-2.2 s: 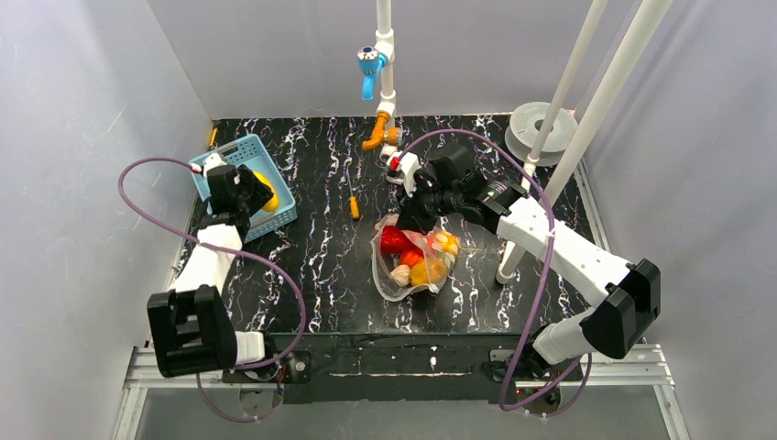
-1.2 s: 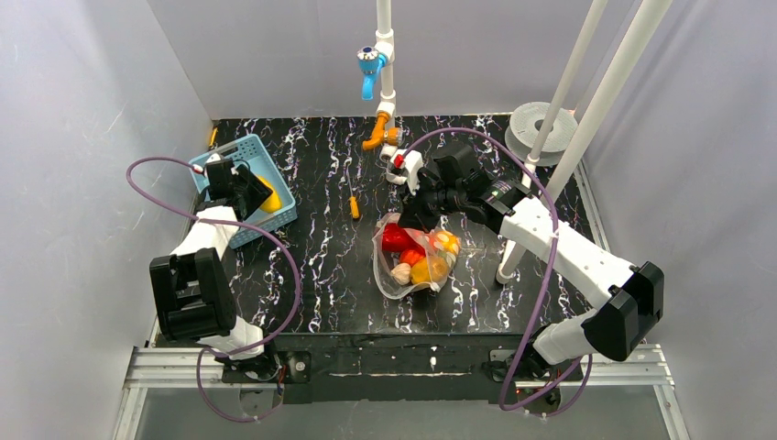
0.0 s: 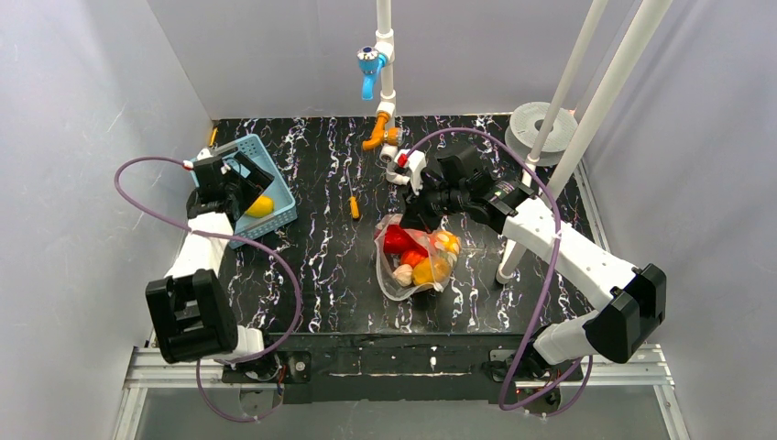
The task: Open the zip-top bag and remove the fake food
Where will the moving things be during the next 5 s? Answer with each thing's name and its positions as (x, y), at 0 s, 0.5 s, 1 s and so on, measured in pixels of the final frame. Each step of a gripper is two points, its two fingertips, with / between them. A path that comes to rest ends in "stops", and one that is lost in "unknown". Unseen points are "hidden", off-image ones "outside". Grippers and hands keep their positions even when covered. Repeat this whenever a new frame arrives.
clear zip-top bag: (415, 258) (415, 258) (415, 258) (415, 258) (416, 258) (416, 258) (418, 257) (421, 255) (427, 254) stops
red fake bell pepper: (399, 239) (399, 239) (399, 239) (400, 240) (400, 240) (401, 241) (404, 241) (410, 242) (416, 241) stops
robot's left gripper: (250, 198)/(272, 176) (271, 203)/(288, 182) (322, 223)/(339, 213) (343, 247)/(360, 244) (371, 258)/(391, 263) (394, 262)/(417, 272) (403, 255)/(418, 260) (407, 258)/(429, 265) (416, 268)/(434, 276) (427, 272)/(444, 278) (428, 275)/(440, 281)

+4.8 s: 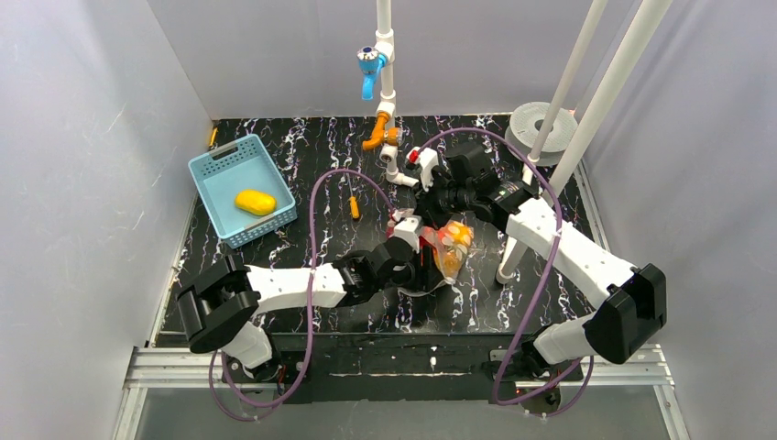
orange fake fruit: (441, 263) (433, 266) (422, 268) (420, 267) (414, 266) (407, 269) (400, 269) (367, 250) (333, 218) hidden hidden
robot's left gripper: (431, 273)/(443, 277) (420, 275)/(432, 281) (408, 276)/(420, 282) (407, 276)/(419, 281) (398, 274)/(411, 280) (390, 276)/(402, 282) (387, 276)/(399, 283) (362, 265)/(374, 273) (298, 213)/(314, 212) (261, 193)/(275, 187) (251, 206)/(263, 197)

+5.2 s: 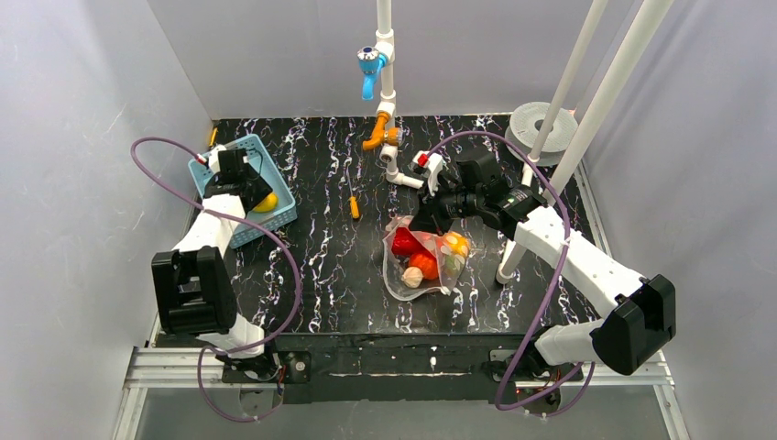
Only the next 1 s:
robot's left gripper: (251, 200)/(263, 191) (252, 194)/(266, 182) (249, 196)/(273, 175)

